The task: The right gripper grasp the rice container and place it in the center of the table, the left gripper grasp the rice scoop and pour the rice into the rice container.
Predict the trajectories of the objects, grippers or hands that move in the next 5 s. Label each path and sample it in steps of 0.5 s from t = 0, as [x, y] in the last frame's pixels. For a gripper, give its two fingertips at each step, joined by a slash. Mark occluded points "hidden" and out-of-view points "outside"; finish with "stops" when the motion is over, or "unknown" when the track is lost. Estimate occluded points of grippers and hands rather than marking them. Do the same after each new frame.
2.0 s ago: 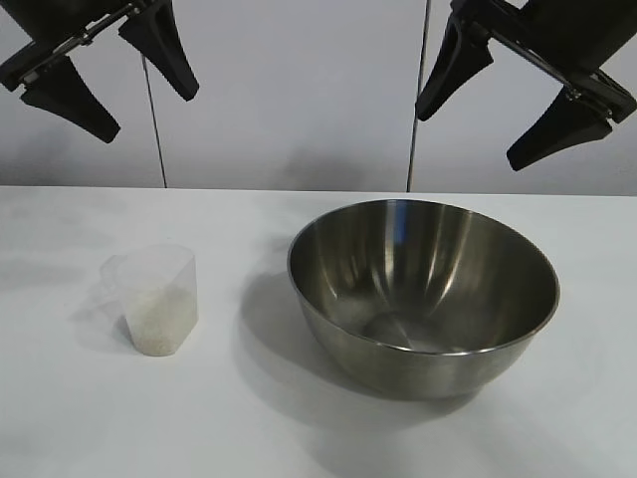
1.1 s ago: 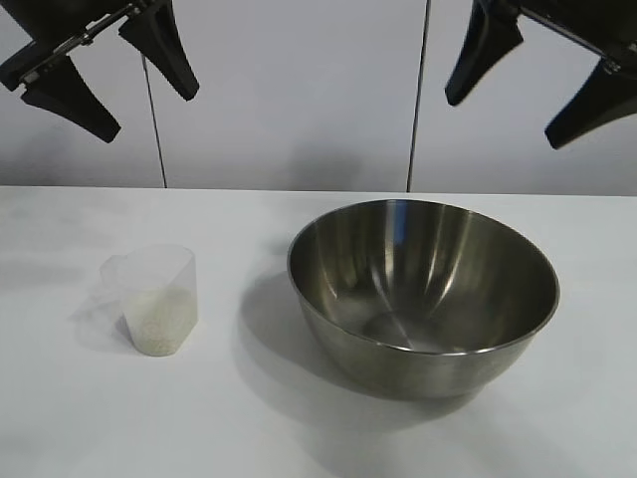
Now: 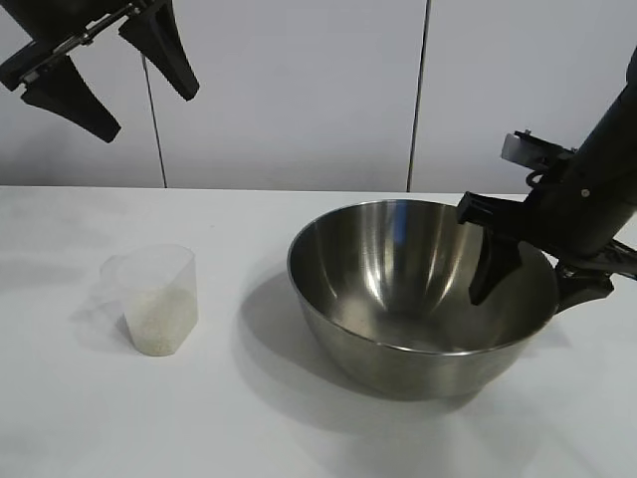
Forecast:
stainless steel bowl: [423, 297] [403, 289] [332, 287] [320, 317] stops
right gripper: [475, 300]/[547, 311] [490, 309]/[511, 308] [424, 306]/[446, 304] [422, 308]/[451, 307] [482, 192]/[559, 198] [600, 109]/[635, 117] outside outside outside outside outside

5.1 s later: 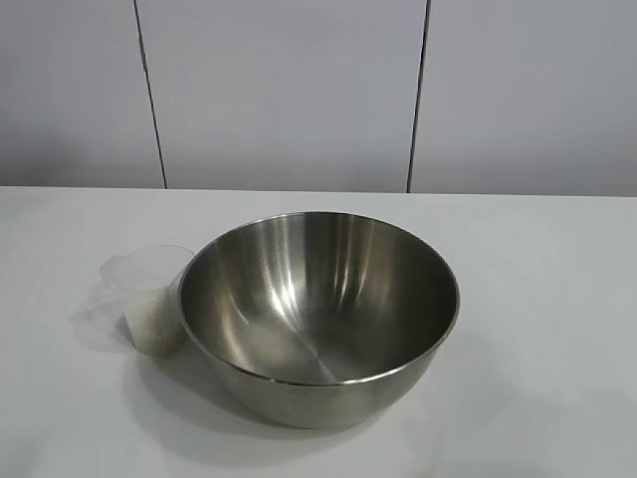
clear plastic measuring cup: [155, 298] [155, 298] [155, 298] [155, 298] [155, 298] [160, 299] [153, 285] [148, 279] [144, 188] [223, 163] [273, 222]
white rice: [160, 321] [160, 321] [160, 321] [160, 321] [160, 321] [164, 323] [155, 308] [150, 301] [139, 208] [223, 183] [280, 271]
left gripper: outside [36, 131]/[76, 80] [34, 351]/[68, 293] [83, 334]/[102, 287] [99, 350]/[115, 309] [127, 332]/[137, 294] [138, 309]/[130, 269] [145, 298]/[125, 256] [132, 215]/[123, 152] [195, 180]/[227, 112] [248, 210]/[288, 181]

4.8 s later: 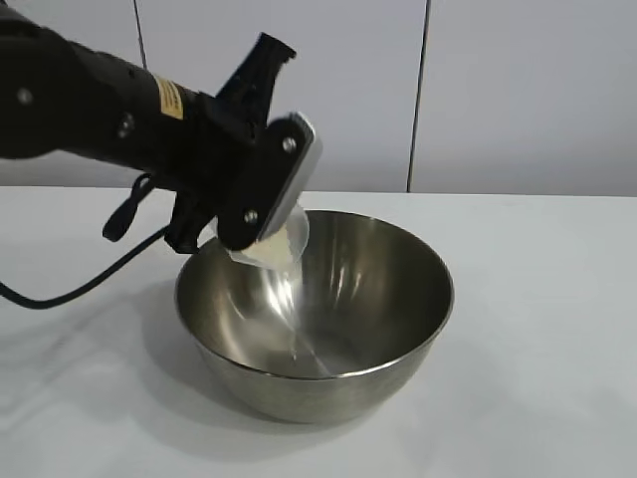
clear plastic measuring cup: [262, 221] [297, 223] [311, 210] [325, 207] [381, 128] hidden [101, 216] [119, 268] [122, 290] [137, 302] [145, 312]
white rice: [265, 247] [312, 322] [312, 338] stops
left gripper: [225, 211]/[261, 177] [296, 207]/[347, 189] [313, 189]/[370, 169] [331, 184]/[388, 164] [357, 197]/[388, 120] outside [72, 236]/[72, 192] [98, 279]/[96, 240] [102, 302]/[99, 264] [105, 313]/[120, 277] [67, 368]/[110, 327]

